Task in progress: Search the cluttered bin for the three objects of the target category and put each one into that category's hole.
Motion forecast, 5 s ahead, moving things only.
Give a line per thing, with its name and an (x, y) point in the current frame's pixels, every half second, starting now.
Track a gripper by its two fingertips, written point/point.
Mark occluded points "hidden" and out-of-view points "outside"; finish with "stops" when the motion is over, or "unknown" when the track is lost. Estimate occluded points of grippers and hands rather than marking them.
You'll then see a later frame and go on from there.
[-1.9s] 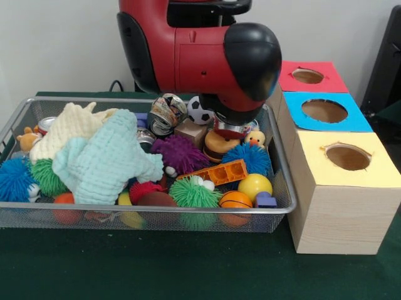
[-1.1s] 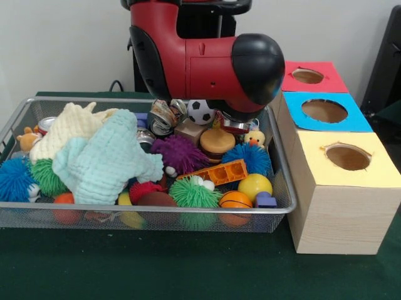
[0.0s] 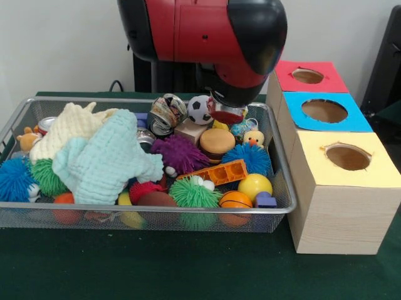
multicolored rope toy: (221, 107) (202, 104) (191, 109) (194, 120) (192, 128) (173, 146) (170, 160) (173, 169) stops
gripper: (228, 116)/(228, 117) (204, 114)/(204, 115) (195, 118)/(194, 119) (198, 130)/(198, 131) (198, 138)/(197, 139) (197, 131)/(190, 148) (203, 133)/(197, 150) (205, 141)/(201, 158) (182, 143)/(178, 160) (149, 138)/(142, 155) (107, 116)/(95, 132)

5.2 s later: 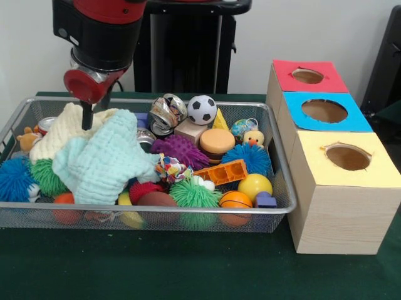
gripper: (101, 112)/(89, 127) (100, 123)/(88, 139) (71, 150)/(60, 167) (67, 143)/(56, 162) (77, 109)/(64, 127) (37, 69)/(18, 84) outside (31, 81)/(11, 91) (78, 88)/(62, 100) (85, 98)/(72, 110) (81, 100)/(69, 112)

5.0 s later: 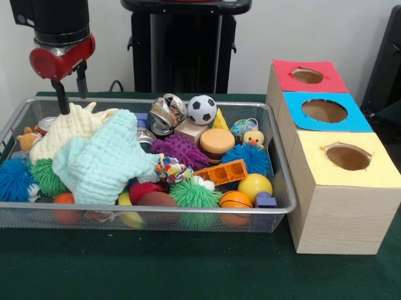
cream cloth: (75, 133) (75, 133) (75, 133) (75, 133) (76, 132) (77, 130) (104, 125) (131, 123) (143, 133) stops
light blue cloth: (106, 161) (106, 161) (106, 161) (106, 161) (106, 160) (107, 160) (120, 164) (139, 170) (147, 174) stops
gripper: (81, 100)/(69, 112) (82, 107)/(71, 120) (93, 117)/(85, 131) (95, 120)/(89, 132) (91, 126)/(91, 126) (96, 123)/(96, 123) (122, 115)/(122, 115) (152, 108)/(152, 108) (172, 98)/(165, 112) (178, 98)/(172, 113) (158, 101)/(153, 115)

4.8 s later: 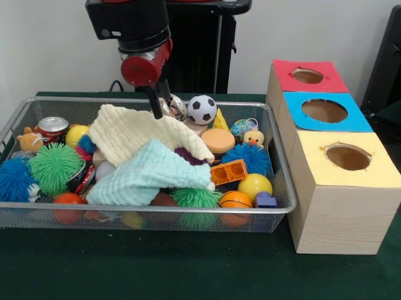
gripper: (168, 101)/(163, 115) (143, 98)/(136, 112) (101, 93)/(91, 107) (67, 101)/(55, 115) (58, 107)/(48, 121) (53, 109)/(43, 123) (53, 111)/(44, 124) (48, 118)/(39, 131) (44, 132)/(35, 144) (55, 141)/(47, 154) (50, 140)/(43, 153)

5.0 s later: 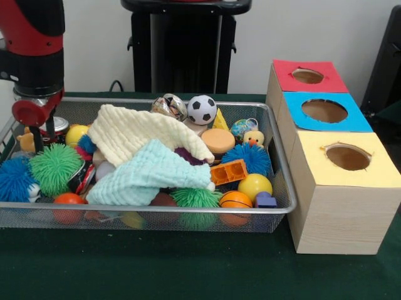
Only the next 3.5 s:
gripper: (48, 140)/(41, 152) (33, 136)/(25, 149) (26, 136)/(17, 148) (25, 136)/(15, 148) (26, 137)/(17, 149) (34, 143)/(26, 155) (44, 154)/(36, 166) (43, 161)/(36, 173)

